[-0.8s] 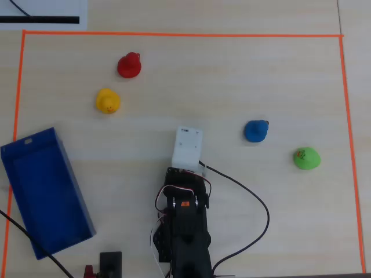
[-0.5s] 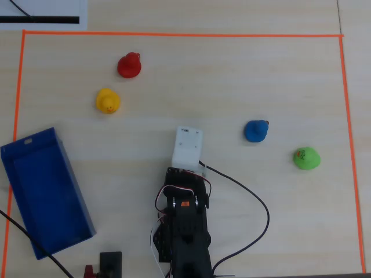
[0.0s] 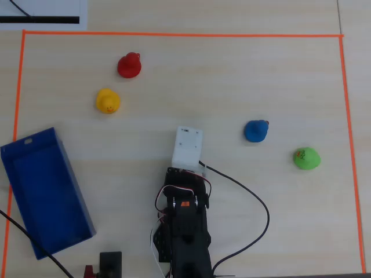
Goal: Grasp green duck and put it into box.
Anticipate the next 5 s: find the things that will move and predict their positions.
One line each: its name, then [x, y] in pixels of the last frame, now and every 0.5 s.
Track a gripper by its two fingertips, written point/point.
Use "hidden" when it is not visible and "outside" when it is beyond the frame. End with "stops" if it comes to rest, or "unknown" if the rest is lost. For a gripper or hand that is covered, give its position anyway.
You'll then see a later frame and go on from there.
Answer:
gripper: [182, 171]/[182, 171] [182, 171]/[182, 171] [182, 172]/[182, 172] [243, 137]/[228, 125] [330, 142]/[313, 125] [343, 160]/[327, 143] [328, 170]/[312, 150] [316, 169]/[300, 148] [310, 171]/[295, 152] [307, 165]/[305, 162] [227, 114]/[225, 111]

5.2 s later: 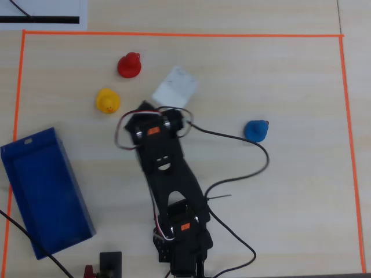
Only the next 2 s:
gripper: [150, 128]/[146, 126] [50, 195]/[46, 196] [48, 193]/[30, 198] [88, 128]/[77, 128] [172, 123]/[172, 123]

